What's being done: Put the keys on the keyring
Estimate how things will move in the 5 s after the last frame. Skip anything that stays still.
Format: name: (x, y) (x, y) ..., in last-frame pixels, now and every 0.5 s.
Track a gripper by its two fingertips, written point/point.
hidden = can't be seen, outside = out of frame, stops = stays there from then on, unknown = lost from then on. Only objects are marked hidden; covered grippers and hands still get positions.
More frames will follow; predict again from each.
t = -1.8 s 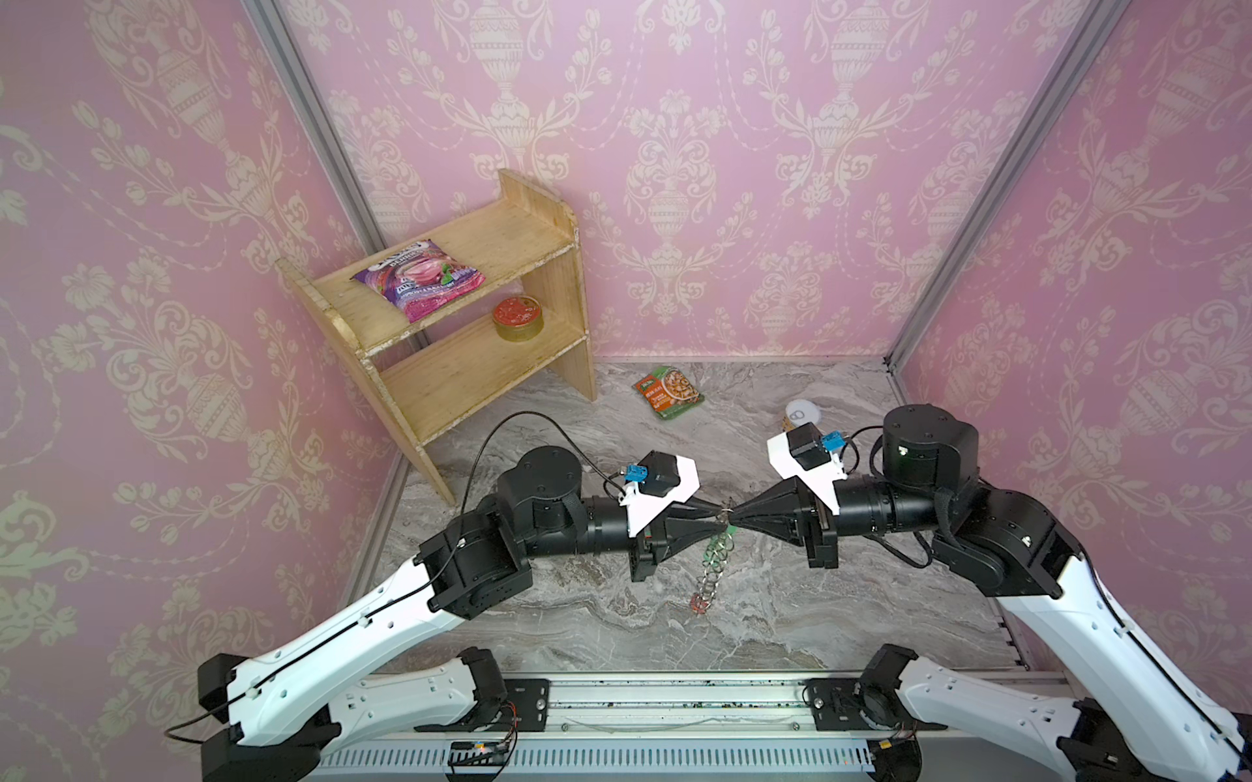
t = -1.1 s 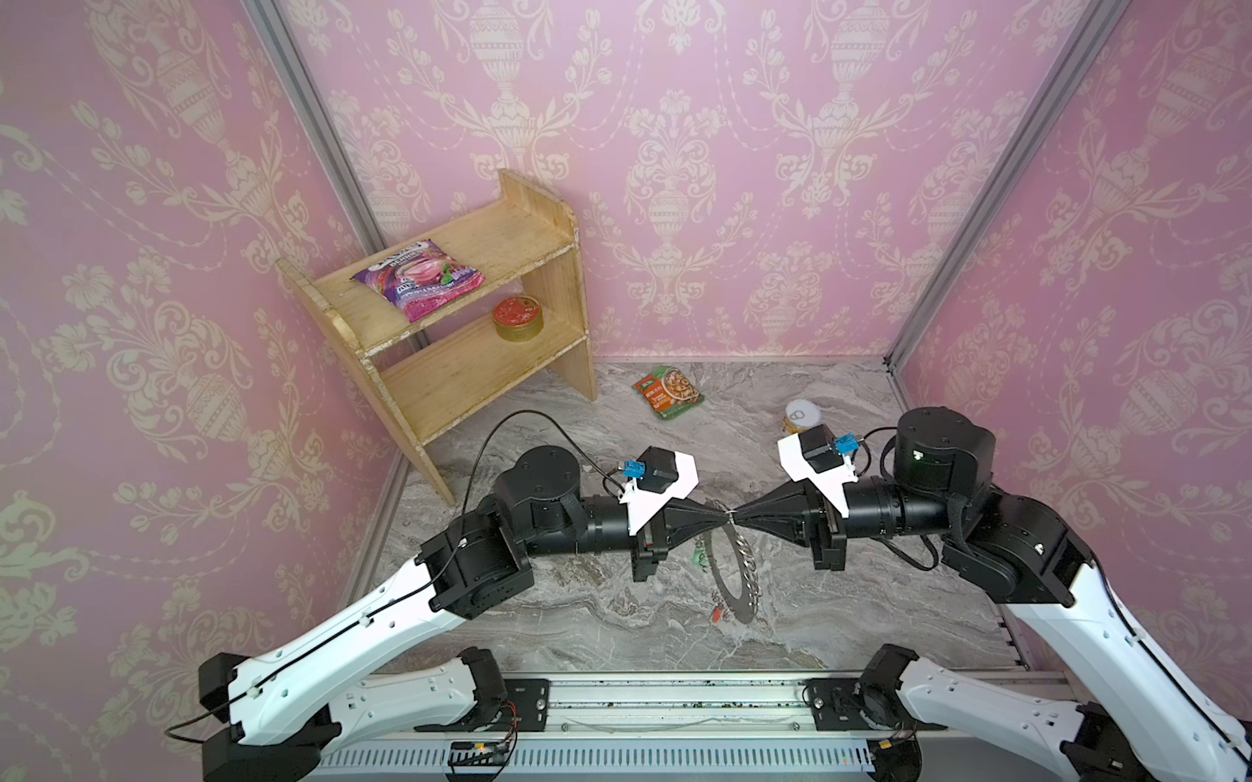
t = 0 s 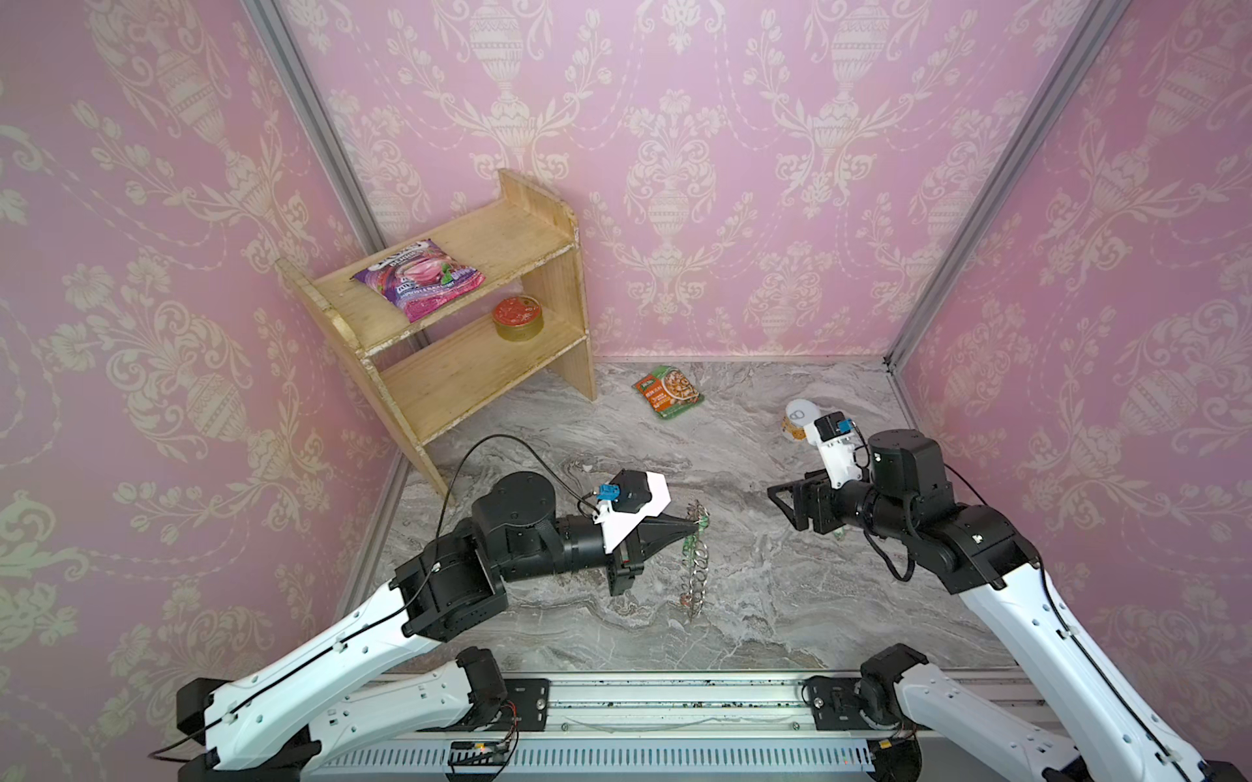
key with green tag: (691, 545) (675, 561) (667, 564) (673, 556) (670, 564) (664, 565) (668, 560) (667, 558) (667, 557) (664, 560) (673, 552)
robot's right gripper: (769, 492)/(804, 479) (814, 515)/(853, 533) (813, 514)/(853, 533) (791, 503)/(828, 520) (788, 519)/(826, 533) (829, 530)/(850, 537) (833, 534)/(844, 538) (835, 534)/(843, 536) (837, 535)/(842, 536) (839, 536)/(840, 536) (817, 512)/(818, 512)

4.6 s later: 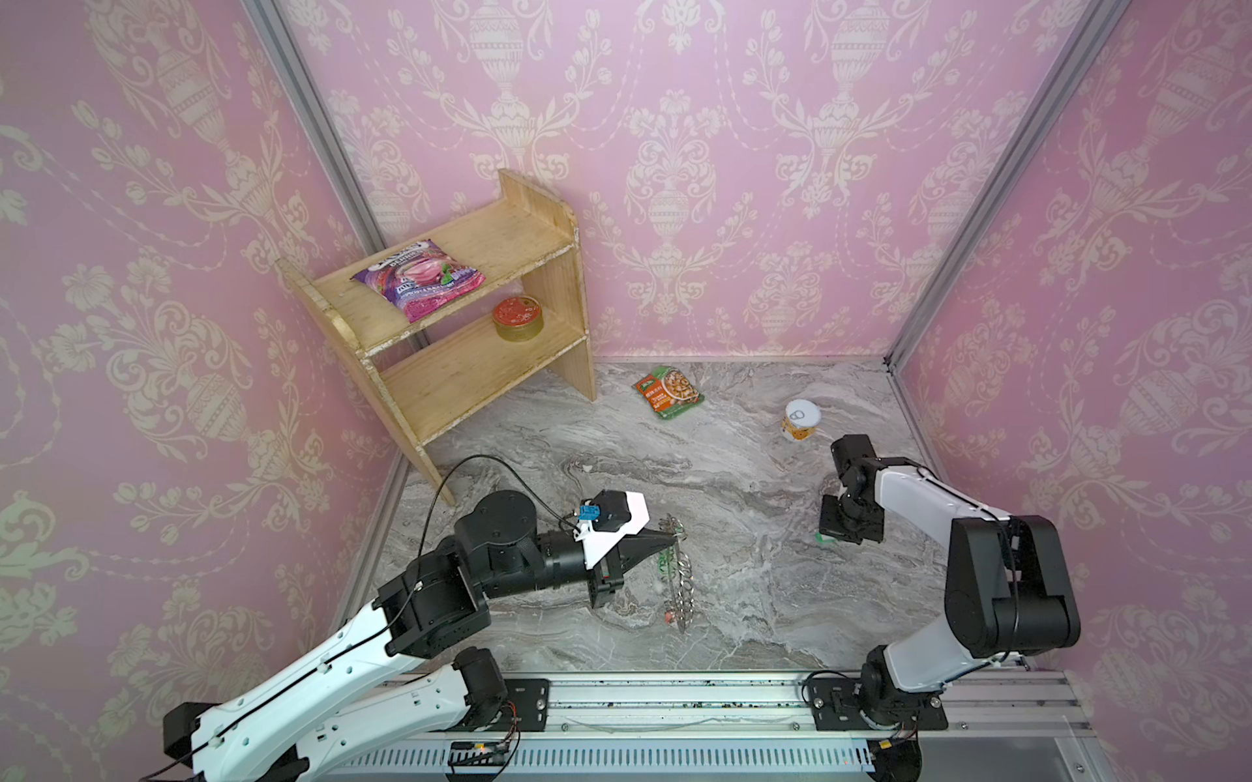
large metal keyring: (677, 573) (691, 560) (704, 547) (723, 554) (739, 557) (745, 547) stops
key with red tag: (671, 618) (681, 606) (691, 594) (706, 601) (718, 604) (721, 597) stops
key with green tag: (663, 561) (676, 549) (689, 538) (707, 542) (722, 544) (723, 537) (723, 531) (718, 530) (728, 530) (731, 531) (720, 530)
key with green tag: (826, 540) (799, 526) (773, 512) (779, 530) (784, 542) (779, 532) (774, 522) (773, 512) stops
robot's left gripper: (674, 540)/(674, 541) (680, 533)/(680, 534) (701, 510)/(701, 511) (728, 511)/(728, 512) (741, 519)/(741, 520) (747, 504)/(747, 506) stops
robot's right gripper: (840, 536)/(840, 536) (808, 500)/(808, 500) (788, 498)/(788, 498) (803, 534)/(803, 534) (793, 531)/(793, 531) (788, 520)/(788, 519) (780, 514)/(780, 514) (780, 508)/(780, 507) stops

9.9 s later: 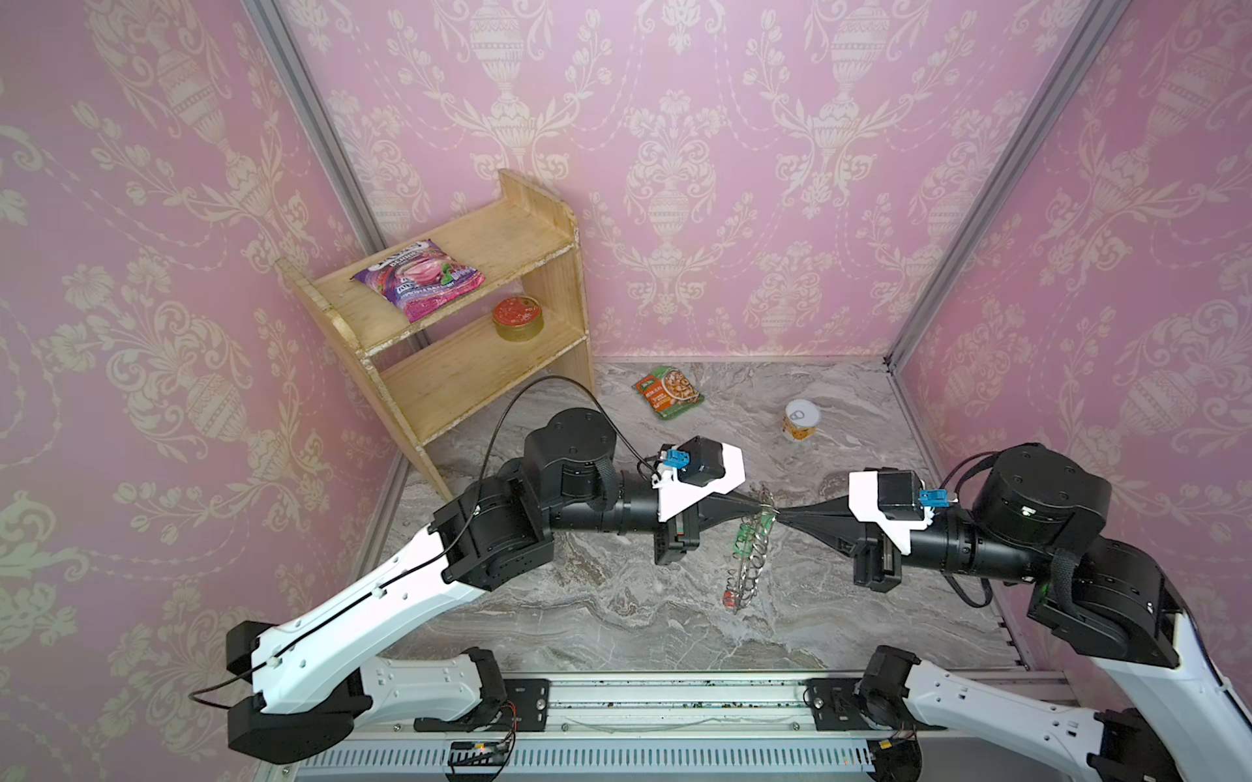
key with red tag: (730, 596) (721, 602) (726, 590) (721, 577) (714, 611) (707, 614) (699, 600) (714, 611) (711, 594) (713, 599) (720, 616)
key with green tag: (743, 536) (739, 543) (736, 531) (725, 516) (722, 547) (720, 551) (721, 543) (734, 555) (717, 538) (717, 538) (731, 550)
key with green tag: (765, 522) (762, 526) (760, 518) (755, 514) (743, 532) stops
robot's right gripper: (774, 517)/(774, 516) (769, 525)/(769, 525) (766, 523)/(766, 522) (764, 564)/(765, 529) (803, 537)/(806, 508) (772, 521)/(775, 502) (753, 515)/(755, 505) stops

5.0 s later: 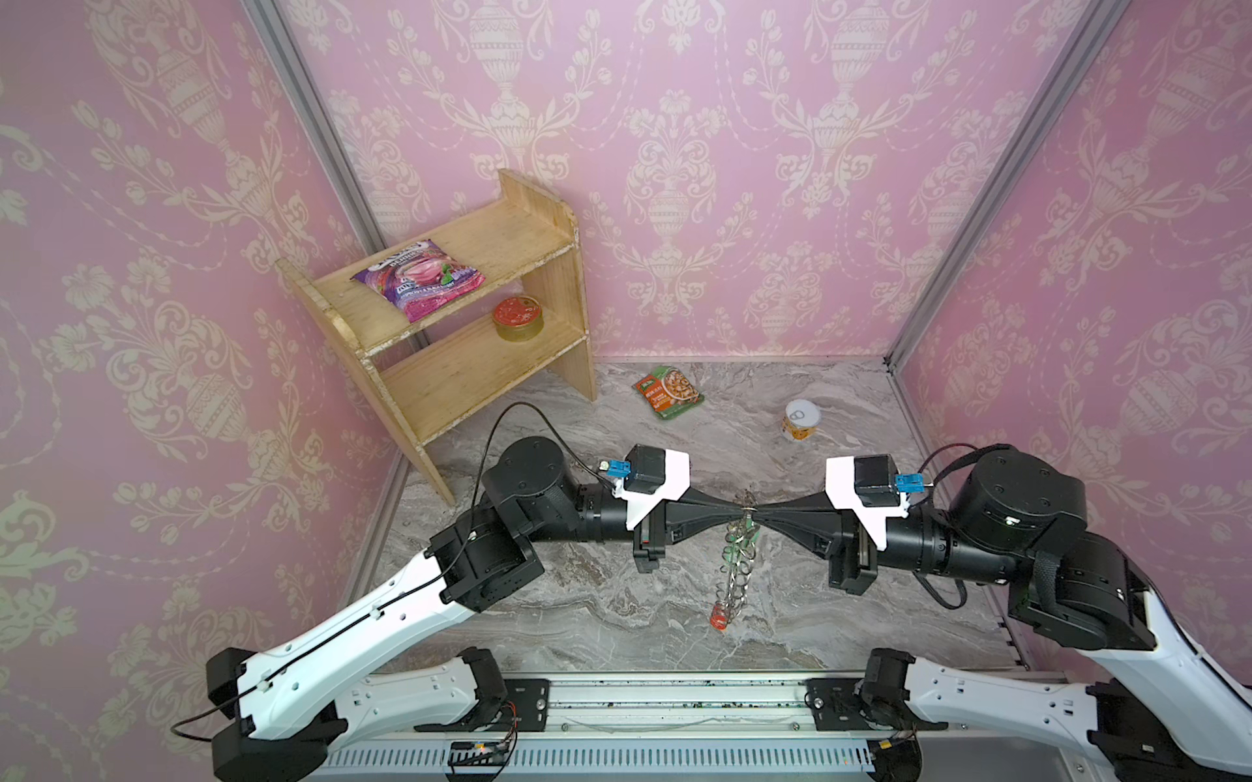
large metal keyring: (739, 555) (734, 559) (718, 565) (728, 567) (728, 567) (729, 567) (730, 561) (731, 553) (723, 540) (721, 528) (743, 539)
key with red tag: (720, 616) (718, 614) (698, 608) (702, 614) (714, 617) (716, 619) (712, 613) (706, 604) (696, 590) (703, 584) (770, 594)
key with green tag: (743, 536) (751, 540) (736, 553) (736, 545) (736, 547) (742, 551) (745, 543) (747, 532) (743, 521) (753, 507) (764, 508)
robot's left gripper: (742, 512)/(743, 514) (733, 505)/(736, 533) (725, 504)/(729, 544) (731, 518)/(733, 530) (732, 517)/(733, 530) (733, 525)/(733, 526) (730, 520)/(730, 521) (736, 504)/(736, 505) (738, 498)/(738, 500) (739, 488)/(739, 489) (742, 484)/(742, 485)
robot's right gripper: (750, 512)/(750, 511) (746, 514)/(746, 514) (735, 525)/(735, 525) (738, 525)/(738, 525) (739, 525)/(739, 525) (740, 527)/(740, 527) (754, 535)/(757, 505) (756, 534)/(758, 502) (742, 521)/(742, 521) (724, 520)/(724, 519) (759, 533)/(762, 507)

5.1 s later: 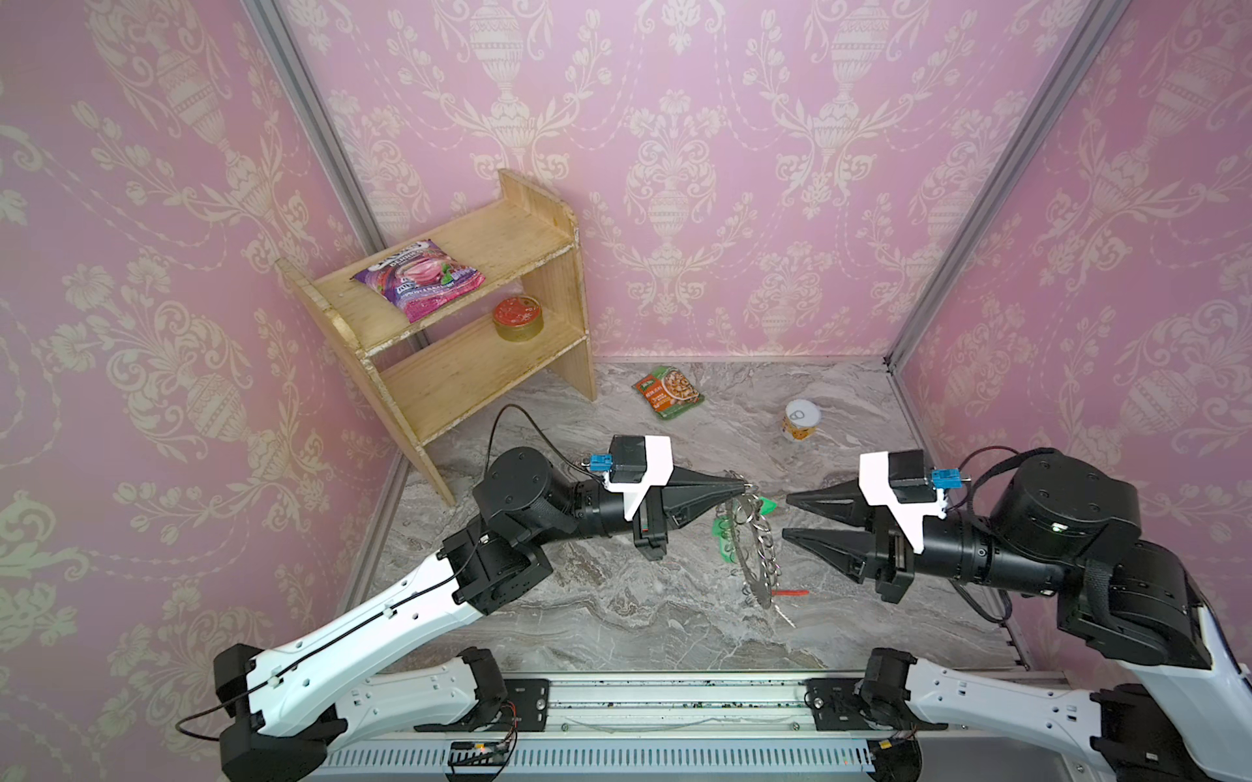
large metal keyring: (749, 542) (755, 549) (728, 534) (732, 541) (732, 542) (741, 542) (737, 542) (730, 555) stops
key with red tag: (788, 596) (757, 618) (677, 561) (695, 576) (696, 576) (724, 584) (710, 587) (724, 612) (689, 601) (701, 611) (734, 618)
key with green tag: (724, 540) (732, 522) (728, 522) (732, 529) (729, 525) (730, 528) (724, 528) (734, 555) (704, 556) (715, 558) (728, 553)
key with green tag: (767, 508) (747, 518) (741, 514) (747, 517) (755, 523) (770, 533) (764, 529) (745, 542) (738, 552) (736, 553) (749, 551)
robot's left gripper: (743, 486)/(743, 487) (748, 493)/(748, 494) (749, 497)/(749, 498) (749, 497)/(749, 499) (749, 497)/(749, 498) (749, 497)/(749, 498) (748, 496)/(749, 497) (734, 492)/(738, 519) (737, 509)/(740, 531) (741, 517)/(742, 524) (743, 518)/(744, 524)
robot's right gripper: (779, 530)/(783, 501) (769, 514)/(772, 497) (763, 509)/(767, 492) (748, 509)/(751, 495) (757, 509)/(760, 494) (750, 508)/(751, 499) (748, 504)/(748, 503) (741, 518)/(741, 517) (742, 528)/(742, 528) stops

